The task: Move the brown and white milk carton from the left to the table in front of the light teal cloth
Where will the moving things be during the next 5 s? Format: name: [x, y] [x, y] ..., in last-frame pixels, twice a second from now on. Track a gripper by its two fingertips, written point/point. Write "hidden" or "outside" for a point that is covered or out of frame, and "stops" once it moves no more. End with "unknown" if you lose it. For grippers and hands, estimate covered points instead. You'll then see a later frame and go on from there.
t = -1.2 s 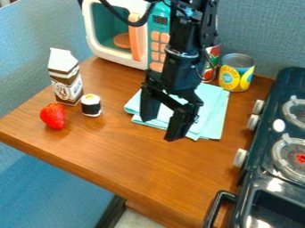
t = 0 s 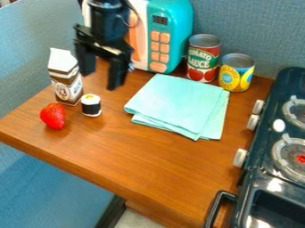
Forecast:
brown and white milk carton: [65, 78] [65, 78] [65, 78] [65, 78] [65, 78] [65, 78] [65, 78] [65, 78] [66, 79] [68, 78] [70, 68]
black robot gripper: [86, 73]/[113, 88] [56, 53]/[84, 62] [40, 48]/[68, 55] [27, 47]/[55, 52] [30, 43]/[56, 48] [44, 43]/[70, 49] [47, 45]/[73, 51] [46, 48]/[72, 55] [47, 58]/[73, 65] [48, 65]/[74, 71] [49, 55]/[74, 61]

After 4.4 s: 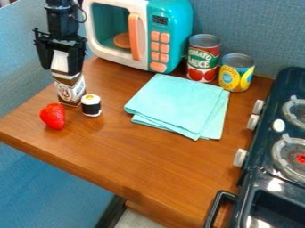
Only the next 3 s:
brown and white milk carton: [68, 79] [70, 70] [72, 60] [111, 80] [175, 119] [164, 131] [156, 137]
black robot gripper: [48, 67]/[74, 73] [49, 57]/[74, 63] [50, 46]/[75, 53] [91, 64]/[115, 75] [158, 100]/[182, 118] [148, 111]/[171, 129] [138, 119]/[162, 135]

